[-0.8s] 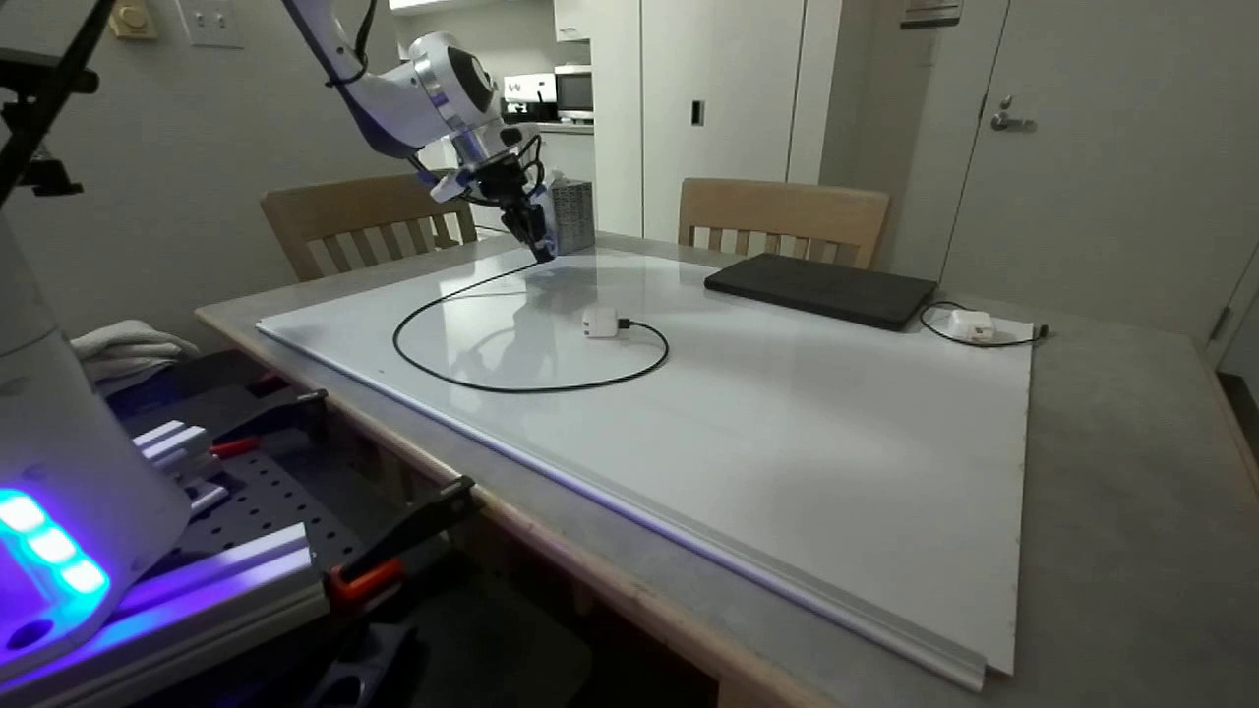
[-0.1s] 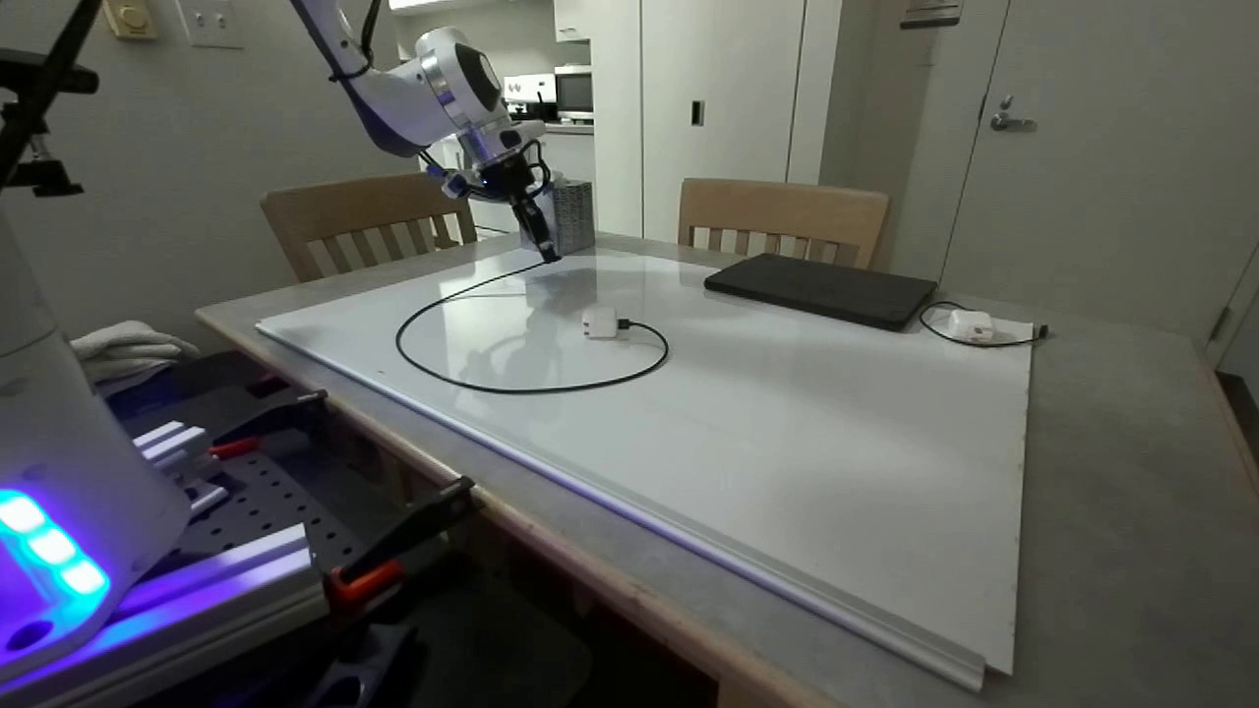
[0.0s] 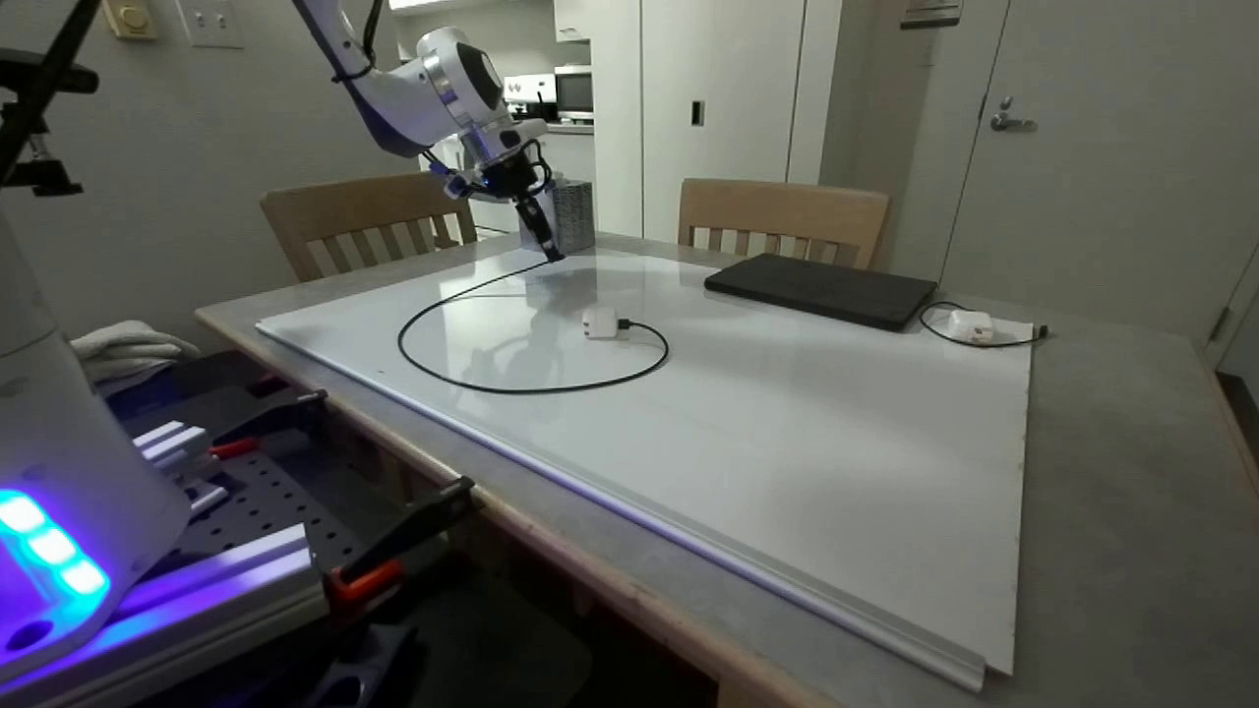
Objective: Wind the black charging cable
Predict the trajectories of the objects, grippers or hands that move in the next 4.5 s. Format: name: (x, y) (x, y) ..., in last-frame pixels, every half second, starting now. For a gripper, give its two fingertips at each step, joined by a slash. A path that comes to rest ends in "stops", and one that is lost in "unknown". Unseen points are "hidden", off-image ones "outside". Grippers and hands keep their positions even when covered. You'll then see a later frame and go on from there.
black charging cable: (529, 340) (542, 337) (553, 339) (561, 340) (567, 340) (583, 337) (595, 336) (594, 338) (589, 340) (583, 342)
gripper: (556, 257)/(555, 257) (593, 250)/(593, 250) (640, 266)/(641, 265) (663, 279)/(665, 277) (670, 279)/(673, 278) (708, 275)/(711, 273) (745, 270)/(749, 269) (736, 285)/(740, 283) (714, 294)/(718, 294) (673, 315)/(677, 315)

